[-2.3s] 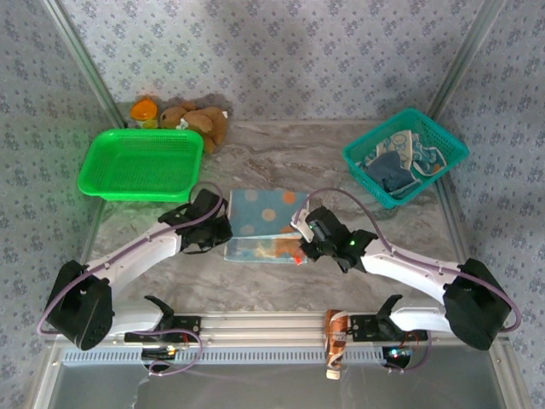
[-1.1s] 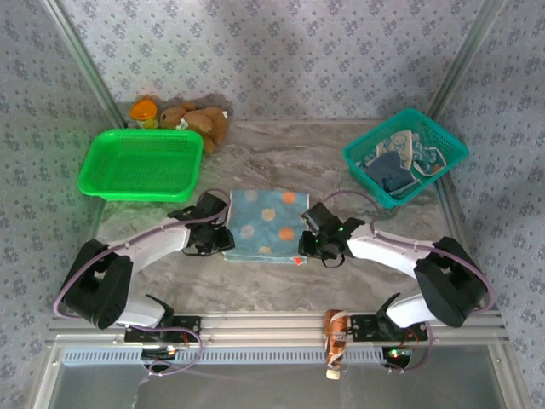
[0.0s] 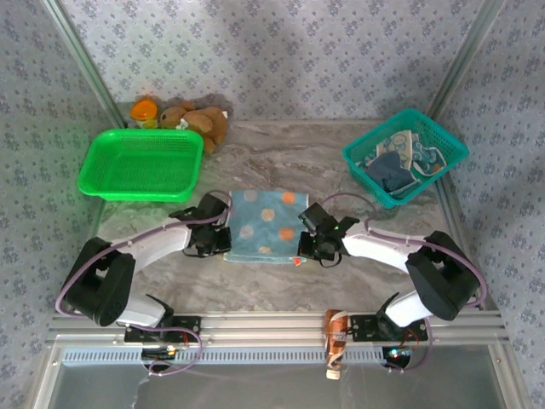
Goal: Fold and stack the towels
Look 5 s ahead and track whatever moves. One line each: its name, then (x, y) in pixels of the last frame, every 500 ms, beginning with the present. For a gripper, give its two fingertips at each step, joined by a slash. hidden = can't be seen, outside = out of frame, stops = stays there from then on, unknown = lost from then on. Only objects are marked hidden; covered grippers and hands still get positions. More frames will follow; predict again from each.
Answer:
light blue polka-dot towel: (267, 227) (267, 227) (267, 228) (267, 228) (267, 230) (267, 235) (266, 241) stops
robot's left gripper: (225, 249)/(226, 249) (225, 248)/(226, 247) (224, 252)/(228, 251) (225, 252)/(226, 252) (225, 249)/(225, 249) (225, 249)/(226, 249) (224, 267)/(224, 267) (228, 277)/(228, 277) (228, 257)/(228, 257) (222, 253)/(222, 253) (221, 265)/(221, 265)
robot's right gripper: (305, 252)/(306, 252) (304, 249)/(308, 250) (303, 252)/(309, 253) (305, 253)/(306, 253) (309, 252)/(309, 252) (310, 252)/(311, 252) (310, 260)/(311, 260) (307, 268)/(308, 268) (309, 260)/(309, 260) stops

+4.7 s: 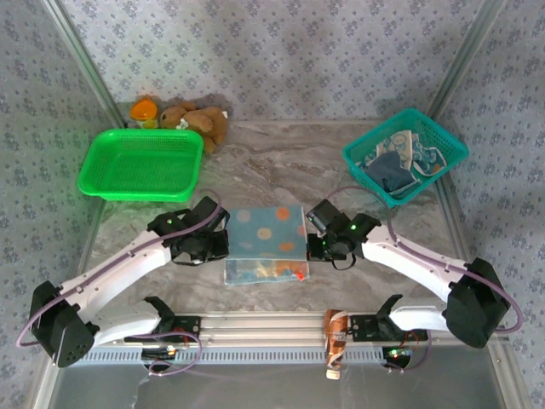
robot's left gripper: (222, 253)/(222, 253) (223, 271)/(223, 271) (218, 281)/(231, 277) (214, 247)/(228, 243) (216, 221)/(224, 219) (214, 217)/(223, 215) (215, 217)/(223, 215) (218, 216)/(227, 214) (219, 217)/(226, 215) (226, 215)/(226, 215) (224, 206)/(224, 206)
robot's right gripper: (313, 254)/(313, 254) (311, 265)/(311, 265) (307, 271)/(315, 271) (304, 244)/(314, 245) (301, 215)/(310, 216) (299, 212)/(307, 212) (300, 210)/(309, 210) (296, 204)/(304, 205) (298, 207)/(303, 207) (298, 207)/(299, 207) (303, 201)/(304, 201)

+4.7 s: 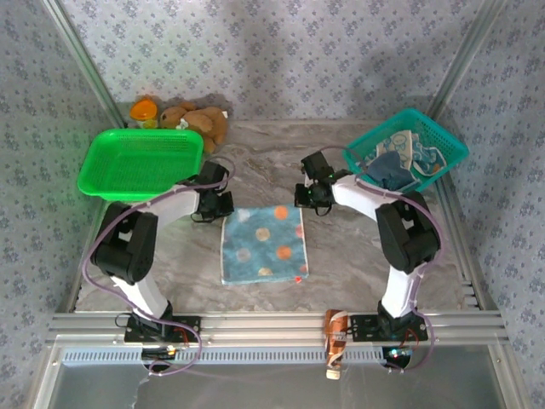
light blue polka-dot towel: (264, 245) (267, 244) (267, 250) (267, 251) (267, 251) (267, 251) (267, 252) (266, 255) (265, 259) stops
robot's left gripper: (226, 212)/(226, 212) (223, 215)/(224, 215) (224, 231)/(225, 231) (214, 238)/(230, 235) (218, 251)/(228, 248) (223, 252)/(230, 249) (226, 253)/(227, 253) (220, 246)/(220, 246) (218, 260)/(219, 260) (220, 279)/(220, 279) (213, 289)/(226, 282)
robot's right gripper: (300, 202)/(301, 202) (306, 210)/(307, 210) (311, 228)/(311, 228) (306, 234)/(320, 234) (303, 236)/(311, 236) (305, 239)/(312, 239) (307, 239)/(308, 239) (307, 235)/(307, 235) (307, 247)/(307, 247) (308, 258)/(308, 258) (306, 260)/(315, 259)

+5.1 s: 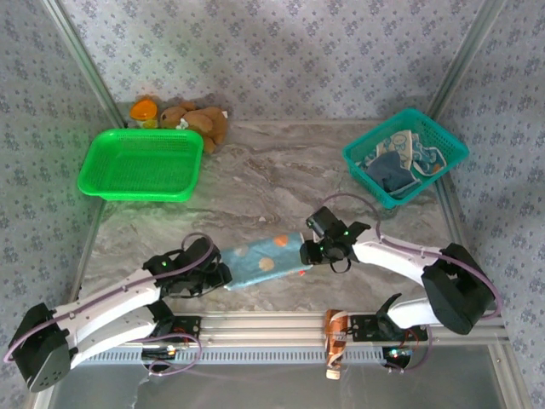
light blue polka-dot towel: (265, 261) (265, 261) (265, 261) (265, 261) (260, 262) (252, 262) (222, 240) (201, 212) (183, 183) (165, 153) (176, 149)
robot's left gripper: (214, 285)/(227, 278) (218, 274)/(231, 266) (223, 273)/(234, 267) (220, 276)/(232, 270) (222, 276)/(225, 274) (216, 267)/(216, 266) (202, 225)/(202, 225) (183, 186)/(184, 186) (161, 144)/(162, 144) (146, 122)/(147, 122) (169, 128)/(169, 128)
robot's right gripper: (305, 257)/(315, 256) (301, 249)/(315, 248) (303, 243)/(319, 241) (306, 244)/(321, 243) (308, 245)/(324, 243) (306, 240)/(334, 239) (305, 227)/(333, 227) (304, 219)/(333, 220) stops

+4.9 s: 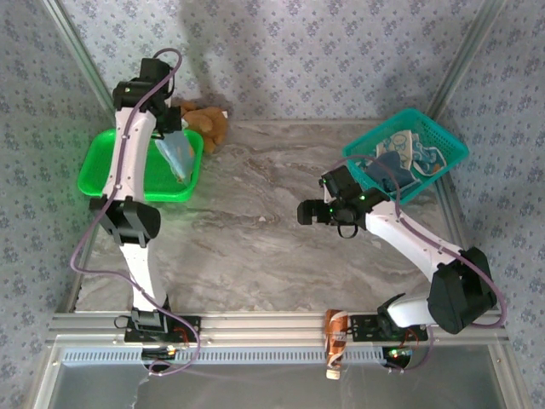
light blue polka-dot towel: (175, 149) (180, 150) (175, 154) (166, 160) (156, 167) (151, 171) stops
dark blue HELLO towel: (390, 173) (390, 173) (390, 173) (390, 173) (390, 173) hidden (390, 173) (369, 180) (324, 196) (279, 212) (273, 212)
robot's left gripper: (165, 128)/(166, 128) (175, 128)/(176, 128) (167, 133)/(167, 133) (126, 143)/(144, 138) (126, 143)/(147, 134) (155, 159)/(180, 150) (174, 202)/(204, 192) (174, 208)/(205, 198) (176, 201)/(207, 192) (178, 206)/(208, 197) (206, 223)/(232, 218)
robot's right gripper: (303, 216)/(332, 216) (307, 219)/(336, 220) (308, 218)/(337, 219) (307, 217)/(336, 218) (307, 216)/(336, 218) (335, 170)/(366, 176) (372, 162)/(396, 173) (387, 169)/(388, 169) (361, 110)/(363, 111) (270, 187)/(289, 186) (287, 206)/(301, 206)

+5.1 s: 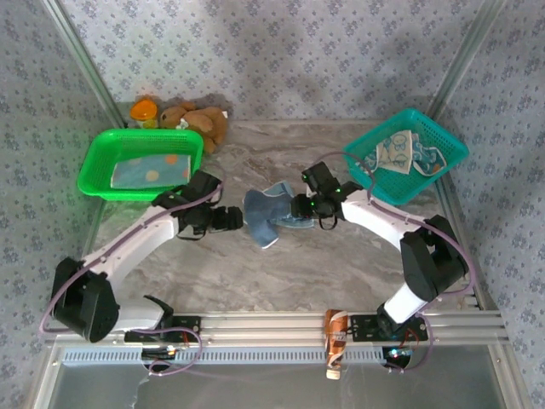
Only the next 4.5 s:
dark blue HELLO towel: (272, 211) (275, 211) (269, 199) (263, 185) (257, 185) (252, 189) (262, 198) (271, 210) stops
robot's left gripper: (213, 227)/(237, 223) (243, 234)/(259, 232) (262, 223)/(262, 223) (233, 190)/(233, 190) (213, 187)/(213, 187) (211, 178)/(211, 178) (226, 161)/(232, 161) (228, 200)/(244, 198) (253, 241)/(265, 238) (258, 250)/(269, 247)
robot's right gripper: (295, 210)/(308, 210) (307, 219)/(317, 220) (310, 219)/(310, 219) (322, 187)/(322, 187) (325, 164)/(326, 164) (321, 167)/(322, 167) (306, 205)/(306, 205) (318, 213)/(318, 213) stops

